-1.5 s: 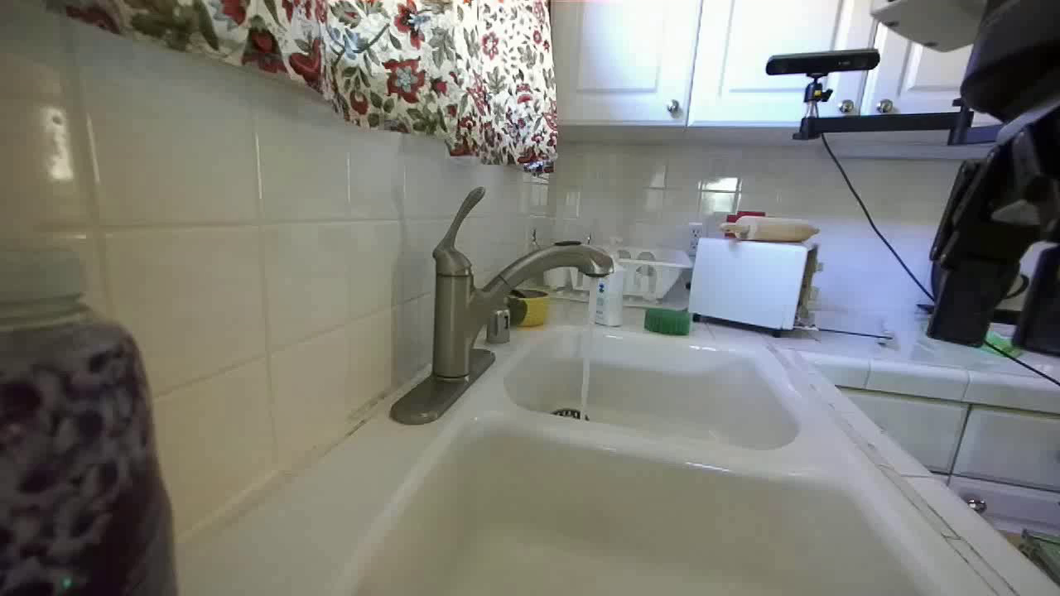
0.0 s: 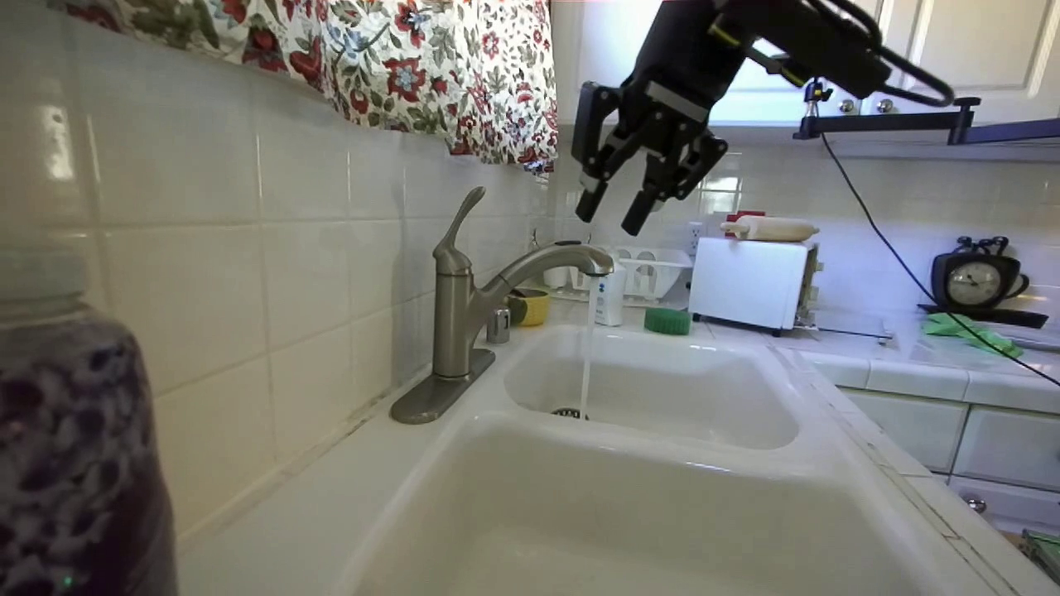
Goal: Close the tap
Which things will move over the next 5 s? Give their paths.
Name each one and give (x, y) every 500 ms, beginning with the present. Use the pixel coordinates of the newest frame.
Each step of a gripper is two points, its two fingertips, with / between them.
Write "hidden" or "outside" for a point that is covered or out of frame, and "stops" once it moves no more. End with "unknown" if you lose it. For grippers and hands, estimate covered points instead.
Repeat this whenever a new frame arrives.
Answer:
gripper: (630, 231)/(584, 218) (551, 198)/(547, 196) (508, 171)/(507, 171) (470, 175)/(470, 174) (454, 187)/(454, 186) (454, 197)/(454, 197) (466, 206)/(465, 205) (499, 208)/(499, 208) (542, 200)/(536, 197) (682, 133)/(627, 118) (804, 143)/(737, 129)

